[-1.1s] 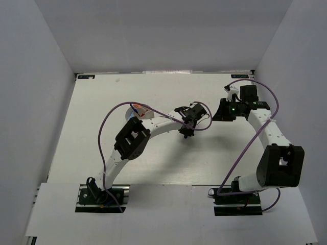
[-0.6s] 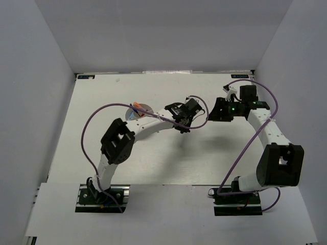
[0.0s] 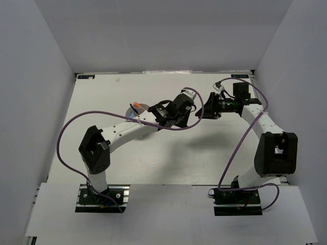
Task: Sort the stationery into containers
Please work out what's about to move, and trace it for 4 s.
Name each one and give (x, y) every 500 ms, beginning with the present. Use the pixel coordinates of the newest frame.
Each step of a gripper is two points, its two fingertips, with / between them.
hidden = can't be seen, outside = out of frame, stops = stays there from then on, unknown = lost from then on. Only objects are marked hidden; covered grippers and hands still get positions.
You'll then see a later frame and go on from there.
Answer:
blue-capped pen: hidden hidden hidden hidden (179, 113) (159, 111) (150, 114) (149, 118) (149, 122)
robot's left gripper: (184, 121)/(186, 122) (185, 122)/(187, 122) (185, 122)/(187, 122) (174, 119)/(190, 125) (130, 78)/(148, 76) (112, 103)/(125, 94) (113, 107)/(126, 98) (114, 108)/(127, 99) (114, 109)/(127, 101)
robot's right gripper: (195, 114)/(198, 116) (189, 116)/(192, 118) (186, 117)/(187, 117) (186, 115)/(186, 115) (177, 108)/(177, 108) (152, 106)/(152, 106) (148, 111)/(148, 111) (147, 113)/(147, 113) (146, 117)/(148, 112)

